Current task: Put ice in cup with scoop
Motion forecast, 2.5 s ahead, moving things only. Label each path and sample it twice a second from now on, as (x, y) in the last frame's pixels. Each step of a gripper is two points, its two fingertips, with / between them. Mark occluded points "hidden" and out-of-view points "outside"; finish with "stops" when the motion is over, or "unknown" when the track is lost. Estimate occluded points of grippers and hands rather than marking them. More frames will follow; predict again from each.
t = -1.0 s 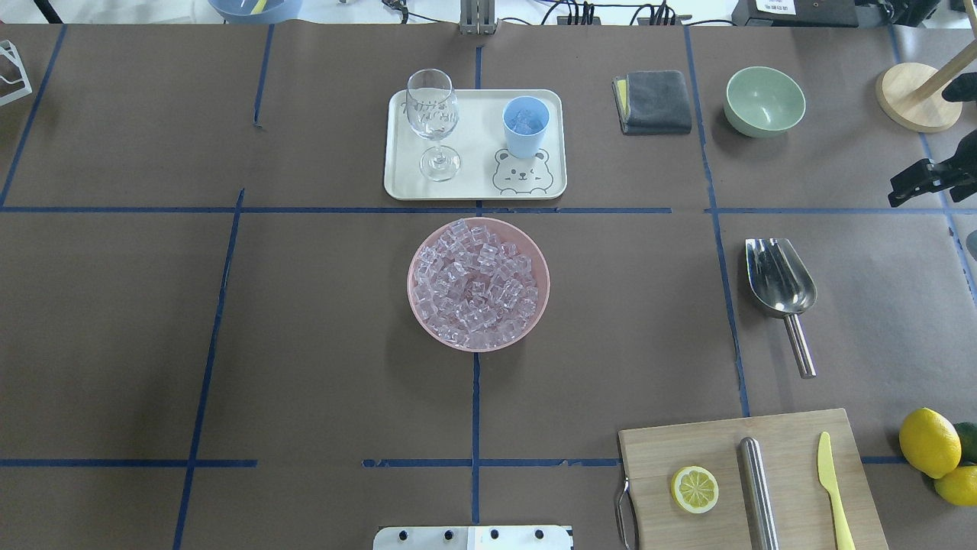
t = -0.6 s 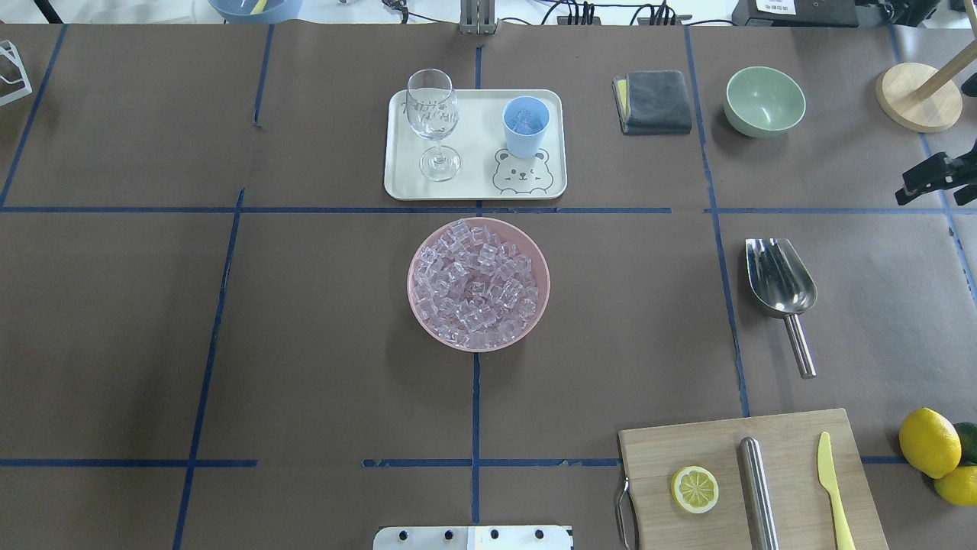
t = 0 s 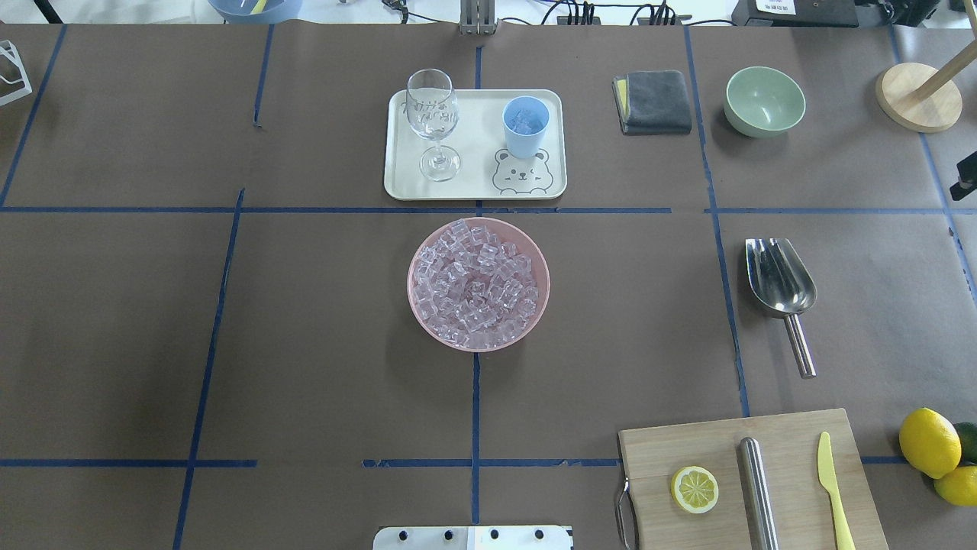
robot's right gripper: (955, 196)/outside outside outside outside outside outside

